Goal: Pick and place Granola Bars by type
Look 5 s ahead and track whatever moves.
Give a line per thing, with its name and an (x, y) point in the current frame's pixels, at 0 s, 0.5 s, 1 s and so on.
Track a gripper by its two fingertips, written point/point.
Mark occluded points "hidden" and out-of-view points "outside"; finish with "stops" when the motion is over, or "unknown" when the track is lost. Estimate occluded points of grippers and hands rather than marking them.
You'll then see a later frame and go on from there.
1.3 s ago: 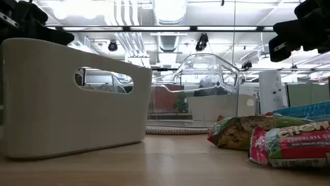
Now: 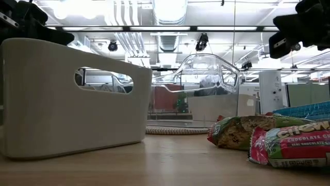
right gripper: (273, 20)/(276, 24) outside outside outside outside outside outside outside (286, 30)/(288, 32) (289, 47)/(291, 48) (296, 61)/(298, 61)

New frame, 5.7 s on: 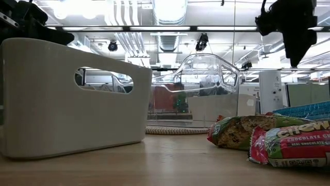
right gripper: (293, 67)/(295, 67) (288, 74)/(287, 73) (292, 89)/(286, 87) (308, 102)/(300, 100) (313, 117)/(302, 113) (311, 126)/(299, 120) (311, 130)/(299, 125) (310, 130)/(300, 126) (307, 129)/(301, 126) (299, 120)/(296, 118) (287, 106)/(287, 103)

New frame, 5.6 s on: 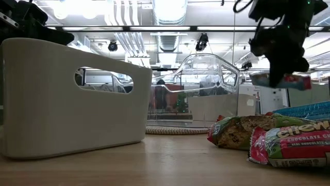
blue granola bar with red end: (281, 81) (267, 63) (244, 33) (217, 17) (199, 6) (187, 0) hidden hidden hidden (111, 6) (107, 10)
right gripper: (273, 88)/(276, 86) (259, 69)/(262, 68) (235, 38)/(239, 37) (208, 20)/(213, 21) outside outside outside outside outside (92, 6)/(100, 11) (88, 11)/(96, 16)

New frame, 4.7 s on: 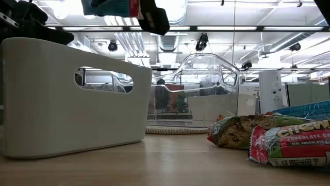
blue granola bar with red end: (111, 6) (104, 14) (97, 28) (92, 35) hidden hidden hidden hidden hidden hidden hidden
right gripper: (92, 6)/(100, 11) (84, 17)/(93, 21) (76, 33)/(85, 37) (71, 39)/(79, 43) (67, 36)/(83, 47) (67, 33)/(86, 48) (85, 17)/(92, 26) (121, 0)/(124, 3) (152, 0)/(154, 3) outside outside

